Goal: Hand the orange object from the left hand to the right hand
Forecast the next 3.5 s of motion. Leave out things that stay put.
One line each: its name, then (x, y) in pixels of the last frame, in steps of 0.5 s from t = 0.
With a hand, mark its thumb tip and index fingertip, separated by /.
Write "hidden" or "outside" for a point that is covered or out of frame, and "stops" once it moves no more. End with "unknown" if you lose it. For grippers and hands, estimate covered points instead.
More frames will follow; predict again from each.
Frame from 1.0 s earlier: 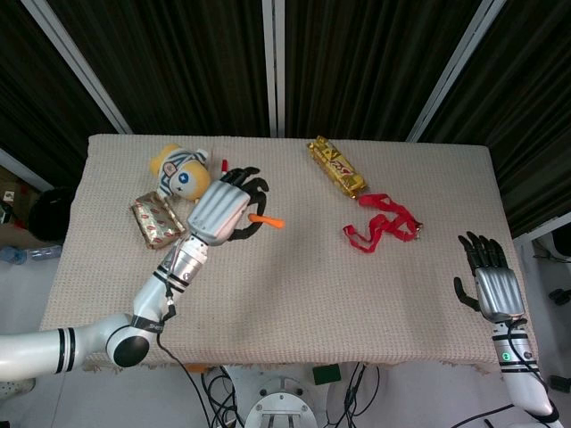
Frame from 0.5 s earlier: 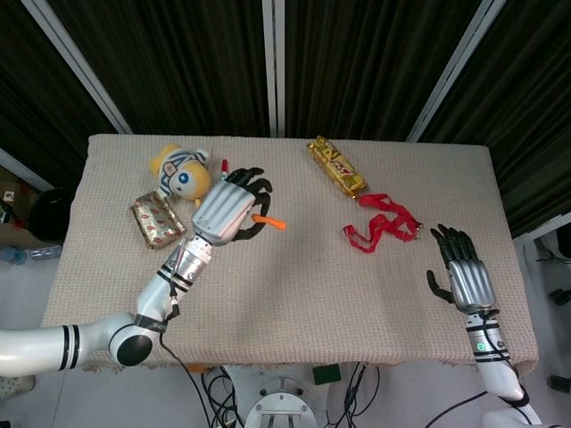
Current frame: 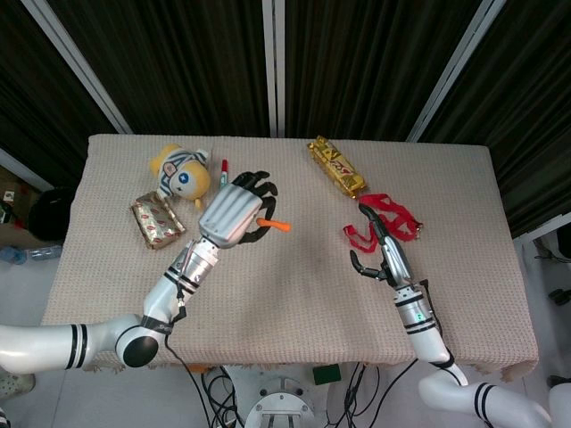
orange clay stick: (274, 225) (275, 225) (275, 226) (274, 226) (274, 227) (272, 231) (274, 233) (292, 228)
left robot hand: (269, 226)/(268, 219) (269, 226)/(269, 220) (269, 228)/(269, 222) (269, 229)/(268, 223) (268, 229)/(266, 224) (266, 233)/(264, 227) (262, 235)/(260, 230) (251, 239)/(248, 234)
right robot hand: (352, 251)/(360, 206) (287, 251)/(288, 222) (284, 238)/(280, 218) (283, 235)/(280, 222) (282, 235)/(281, 224) (282, 237)/(282, 229) (288, 237)/(288, 230) (300, 234)/(301, 226)

